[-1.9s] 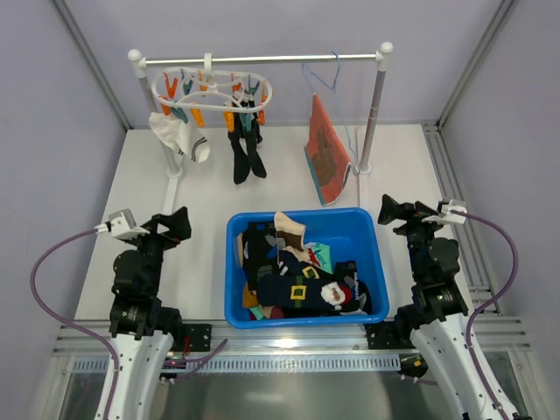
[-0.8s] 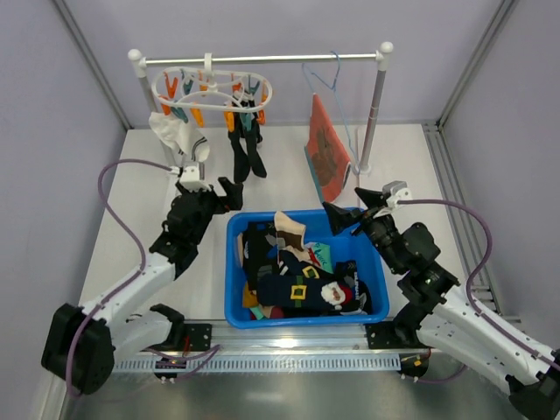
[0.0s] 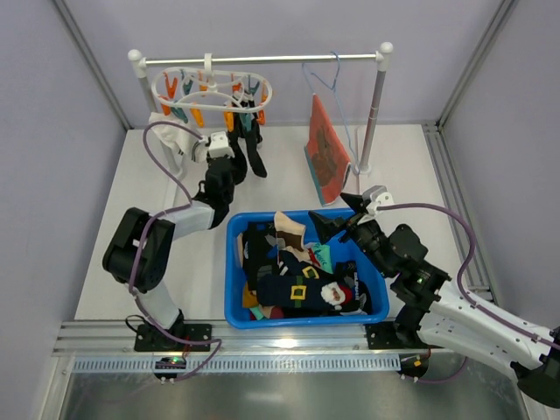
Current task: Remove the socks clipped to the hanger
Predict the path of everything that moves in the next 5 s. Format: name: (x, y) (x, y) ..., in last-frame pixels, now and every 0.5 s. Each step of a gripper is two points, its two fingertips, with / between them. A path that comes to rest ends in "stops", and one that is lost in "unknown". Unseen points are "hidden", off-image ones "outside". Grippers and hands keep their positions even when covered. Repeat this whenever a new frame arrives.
black sock: (239, 157) (228, 159) (230, 164) (232, 168) (235, 171) (244, 171) (253, 174) (252, 177) (250, 179) (249, 181) (269, 196)
black striped sock: (254, 123) (255, 124) (258, 129) (260, 134) (260, 137) (260, 134) (259, 131) (259, 134) (265, 136) (257, 134) (256, 129)
black striped sock: (240, 119) (240, 120) (243, 123) (246, 127) (248, 129) (247, 127) (246, 126) (246, 128) (251, 129) (245, 129) (244, 124)
robot's left gripper: (229, 157)/(238, 156) (231, 162)/(232, 162) (238, 164)/(239, 164) (247, 179)/(248, 179) (249, 182)/(249, 182) (250, 185)/(253, 185) (221, 175)/(246, 172) (218, 135)/(244, 128) (221, 136)/(243, 128) (228, 128)/(237, 123) (230, 119)/(234, 117)
robot's right gripper: (311, 211)/(341, 193) (292, 216)/(321, 196) (253, 226)/(277, 200) (234, 211)/(260, 187) (239, 200)/(260, 185) (252, 187)/(253, 186) (261, 195)/(262, 194) (257, 202)/(259, 201) (256, 206)/(257, 205) (255, 208)/(256, 207) (254, 214)/(255, 213)

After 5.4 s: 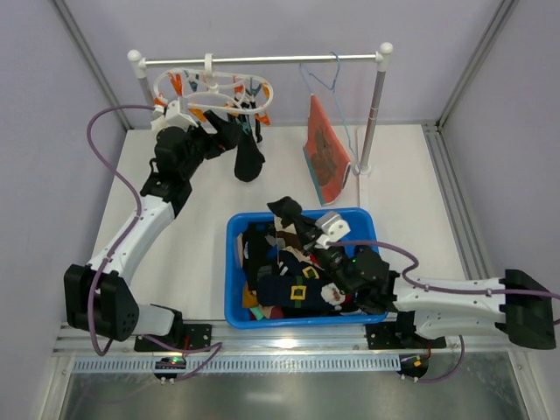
black sock: (287, 209) (323, 222) (334, 241) (332, 244) (333, 245) (333, 245) (333, 245) (333, 245) (333, 245) (333, 245) hidden
black sock: (248, 157) (253, 148) (256, 144) (253, 144) (249, 151) (247, 158) (246, 163) (238, 175) (235, 180) (233, 182) (230, 184)
black striped sock: (255, 124) (247, 117) (242, 115) (247, 118) (255, 125) (260, 128) (260, 128) (261, 135) (259, 140) (261, 137) (258, 132)
black striped sock: (242, 121) (234, 119) (231, 119) (234, 121) (243, 122) (247, 123) (247, 123) (249, 131) (252, 139) (251, 136) (248, 131)
white socks with black stripes: (174, 131) (179, 140) (182, 144) (182, 141) (180, 136) (180, 134) (180, 136) (183, 130) hidden (181, 123) (179, 122)
robot's left gripper: (216, 135)/(240, 125) (197, 164)/(224, 156) (190, 171)/(218, 163) (199, 173)/(226, 166) (198, 172)/(225, 167) (198, 173)/(225, 168) (199, 173)/(226, 168) (207, 150)/(234, 145) (215, 141)/(243, 131) (217, 134)/(243, 125) (226, 133)/(240, 128)
robot's right gripper: (290, 211)/(292, 210) (330, 231)/(331, 231) (318, 245)/(351, 236) (301, 223)/(332, 208) (262, 177)/(288, 159) (240, 170)/(262, 154) (255, 164)/(256, 163) (243, 176)/(244, 175) (242, 180)/(243, 179) (241, 182)/(242, 181) (239, 185)/(240, 184)

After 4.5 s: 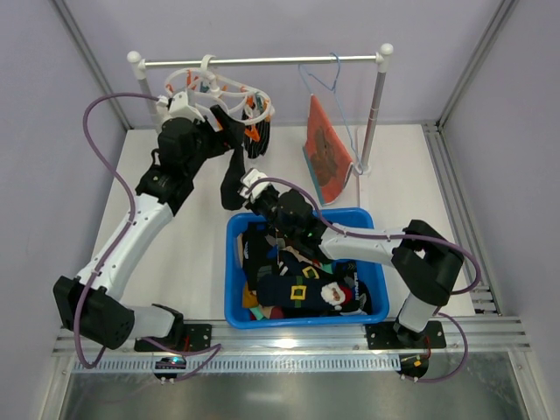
black sock: (233, 182) (230, 184) (238, 196) (285, 206) (327, 233) (335, 239) stops
black striped sock: (261, 136) (258, 132) (256, 133) (254, 135) (254, 135) (251, 138) (252, 150) (240, 153) (243, 146) (242, 147) (245, 151)
black striped sock: (251, 136) (248, 130) (245, 131) (245, 133) (244, 133) (242, 136) (247, 148) (231, 153) (233, 146) (233, 150) (229, 150)
white clip hanger: (219, 96) (217, 96) (215, 96) (213, 95) (213, 95) (210, 97) (208, 103) (197, 112) stops
white and metal clothes rack: (263, 115) (263, 115) (263, 115) (263, 115) (263, 115) (263, 116) (260, 120) (257, 125) stops
white socks with black stripes: (181, 123) (178, 122) (177, 120) (176, 120) (176, 120) (174, 121) (174, 124) (167, 132) stops
robot's left gripper: (217, 134)/(243, 125) (228, 132)/(239, 128) (233, 129)/(237, 128) (233, 129)/(236, 128) (233, 129)/(236, 128) (231, 132)/(234, 131) (218, 138)/(221, 137) (204, 147)/(208, 146) (206, 147)/(209, 146) (209, 148)/(212, 147) (210, 148)/(214, 148)
robot's right gripper: (241, 183)/(242, 182) (238, 186)/(239, 184) (239, 192)/(240, 191) (284, 183)/(286, 182) (334, 223)/(335, 223) (328, 241)/(361, 231) (312, 234)/(343, 218) (282, 213)/(308, 191) (247, 175)/(261, 156) (235, 160)/(250, 143) (237, 156)/(242, 151)

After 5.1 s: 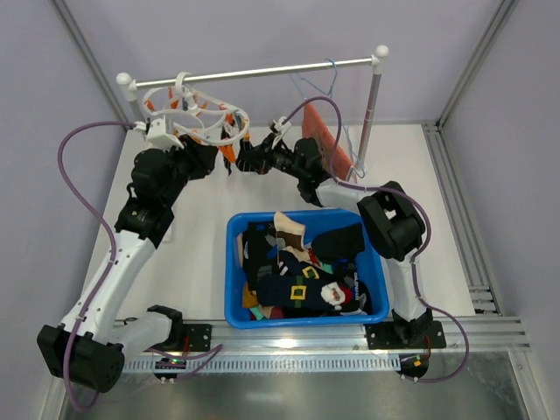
black striped sock: (246, 151) (266, 147) (260, 165) (236, 179) (222, 191) (220, 191) (221, 193) (221, 203) (233, 205) (270, 210) (313, 229)
black striped sock: (227, 150) (224, 145) (226, 154) (243, 160) (225, 165) (229, 166) (233, 165) (232, 157) (241, 152) (238, 156) (236, 162)
white clip hanger: (195, 114) (203, 113) (205, 118) (202, 119) (200, 120) (200, 122) (207, 119) (207, 115) stops
white socks with black stripes: (166, 135) (173, 135) (182, 130) (201, 130) (212, 125) (210, 126) (216, 124) (205, 127) (195, 127) (196, 126) (202, 127)
robot's left gripper: (208, 149)/(216, 147) (194, 159)/(222, 153) (176, 174)/(205, 166) (176, 180)/(203, 174) (191, 173)/(216, 172) (211, 165)/(233, 168) (219, 157)/(239, 160) (224, 154)/(240, 156) (225, 152)/(240, 155) (223, 152)/(239, 155) (215, 150)/(231, 150)
robot's right gripper: (241, 155)/(241, 154) (267, 146)/(268, 145) (262, 168)/(263, 166) (235, 190)/(236, 188) (217, 203)/(218, 201) (214, 205)/(215, 204) (216, 210)/(217, 208) (217, 216)/(218, 214) (220, 217)/(221, 216) (277, 210)/(278, 209) (298, 247)/(321, 231)

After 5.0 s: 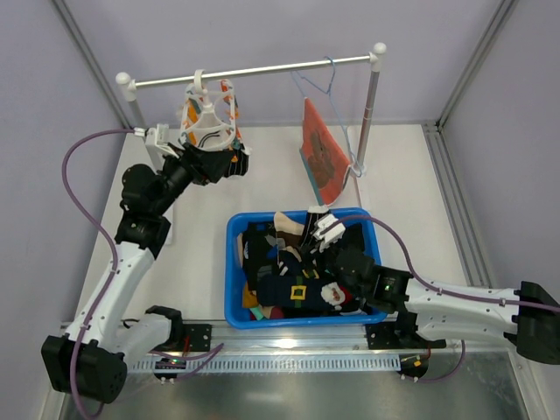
black striped sock: (236, 162) (237, 159) (239, 156) (235, 160) (237, 157) (233, 160) (234, 163) (230, 169) (221, 190) (207, 199) (204, 201)
white clip hanger: (209, 115) (209, 115) (208, 115) (208, 115) (208, 115) (208, 116) (207, 118) (211, 122) (207, 132) (199, 139) (203, 138)
white and metal clothes rack: (255, 126) (255, 126) (255, 126) (255, 126) (255, 126) (255, 126) (255, 128) (255, 129) (255, 134) (252, 142) (252, 143)
white socks with black stripes: (202, 127) (204, 127) (207, 128) (209, 128) (208, 128) (203, 128) (199, 126) (216, 128) (234, 137) (223, 141) (225, 142)
robot's left gripper: (216, 150)/(232, 151) (205, 151)/(222, 150) (200, 151)/(218, 149) (199, 151)/(215, 150) (199, 152)/(215, 151) (199, 152)/(214, 152) (200, 155)/(215, 155) (193, 158)/(211, 159) (194, 170)/(213, 171) (185, 176)/(205, 176) (190, 174)/(212, 174)
robot's right gripper: (297, 246)/(319, 231) (301, 244)/(330, 225) (296, 240)/(324, 216) (280, 222)/(301, 194) (249, 184)/(269, 158) (232, 161)/(253, 138) (242, 159)/(243, 158) (239, 168)/(240, 166) (223, 193)/(223, 192) (211, 204)/(211, 203) (211, 202)/(212, 201)

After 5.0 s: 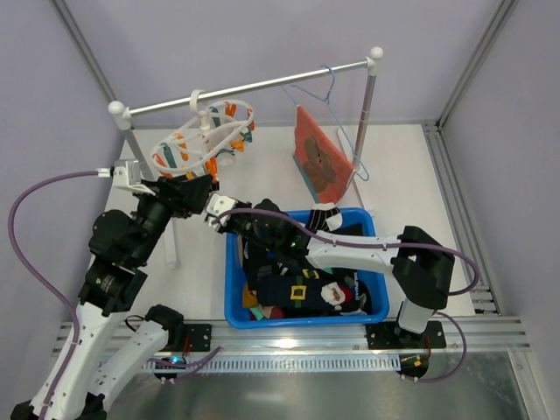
black striped sock: (204, 201) (203, 206) (197, 216) (201, 218) (208, 219) (219, 224) (222, 229) (226, 226) (225, 216) (222, 210) (220, 207)
white clip hanger: (203, 137) (200, 138) (205, 138) (209, 138) (215, 137) (221, 139) (226, 143) (218, 153) (216, 151) (217, 147) (218, 144)
white and metal clothes rack: (252, 143) (251, 145) (250, 148) (250, 149) (250, 151) (252, 153) stops
white socks with black stripes: (226, 142) (227, 141) (240, 148) (244, 142) (241, 142) (251, 142) (260, 150) (260, 158) (258, 151) (254, 144) (249, 143)
robot's left gripper: (190, 175)/(211, 174) (197, 176)/(218, 179) (199, 169)/(222, 167) (197, 170)/(220, 168) (199, 171)/(224, 170) (211, 177)/(236, 184) (220, 179)/(239, 190) (201, 189)/(224, 193) (184, 191)/(212, 185) (177, 195)/(206, 185) (179, 181)/(211, 179)
robot's right gripper: (211, 202)/(212, 201) (206, 212)/(207, 211) (203, 221)/(204, 219) (206, 222)/(206, 220) (216, 220)/(216, 219) (229, 222)/(230, 220) (230, 234)/(231, 232) (232, 231)/(232, 229) (237, 222)/(238, 220) (227, 214)/(227, 212) (227, 209)/(228, 208)

